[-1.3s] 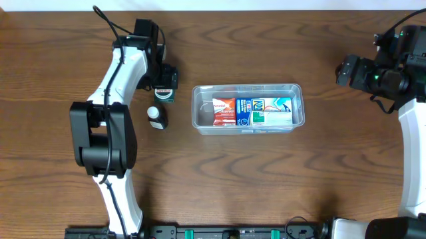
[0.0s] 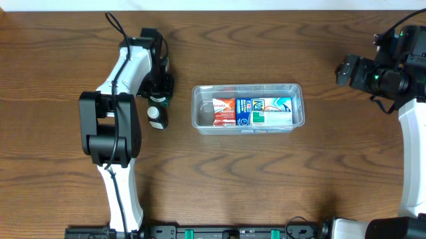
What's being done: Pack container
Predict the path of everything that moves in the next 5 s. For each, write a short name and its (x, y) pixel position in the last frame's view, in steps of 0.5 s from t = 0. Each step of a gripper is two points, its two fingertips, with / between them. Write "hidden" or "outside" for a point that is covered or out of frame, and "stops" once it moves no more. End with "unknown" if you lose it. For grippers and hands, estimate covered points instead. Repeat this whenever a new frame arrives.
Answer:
small green box with round white label: (160, 96) (186, 100) (212, 103) (232, 107) (229, 108) (227, 110) stops
robot's left gripper: (150, 96)/(168, 97) (158, 70)/(179, 66) (217, 100)/(239, 101) (221, 105)/(241, 105) (218, 109)/(238, 108) (219, 110)/(238, 110) (215, 111)/(234, 109) (213, 111)/(235, 109) (213, 111)/(236, 110) (209, 109)/(236, 109) (159, 98)/(195, 92)

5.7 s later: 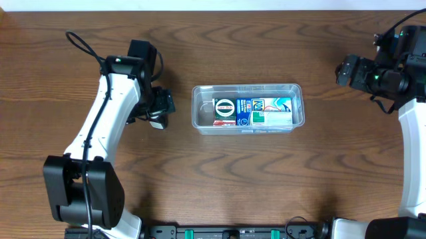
robot's left gripper: (135, 120)/(166, 111) (142, 117)/(164, 112) (143, 115)/(164, 110) (147, 115)/(161, 112) (149, 117)/(158, 114) (150, 112)/(158, 111) (152, 96)/(161, 98) (184, 83)/(192, 90) (198, 91)/(204, 98) (199, 103)/(204, 110) (202, 111)/(207, 117)

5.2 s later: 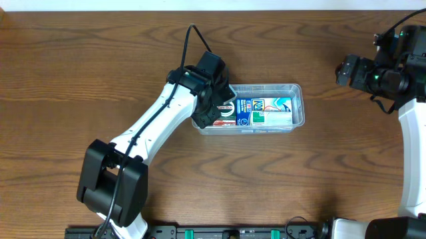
robot's left gripper: (203, 112)/(207, 118) (200, 106)/(211, 123) (199, 104)/(213, 123) (198, 90)/(215, 116) (172, 108)/(195, 144) (143, 165)/(165, 204) (135, 160)/(164, 194) (131, 132)/(165, 151) (136, 129)/(168, 145) (126, 129)/(160, 141) (125, 130)/(160, 140)

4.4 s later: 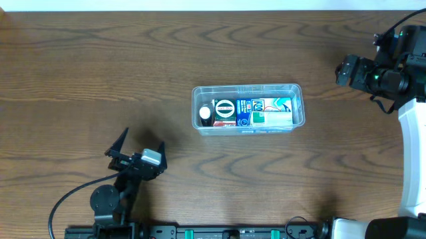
robot's right gripper: (337, 70)/(372, 80) (337, 70)/(372, 80) (337, 70)/(372, 80) (335, 69)/(370, 80) (313, 92)/(354, 90) (307, 105)/(346, 99) (302, 129)/(337, 123) (304, 135)/(339, 133) (316, 132)/(352, 134) stops

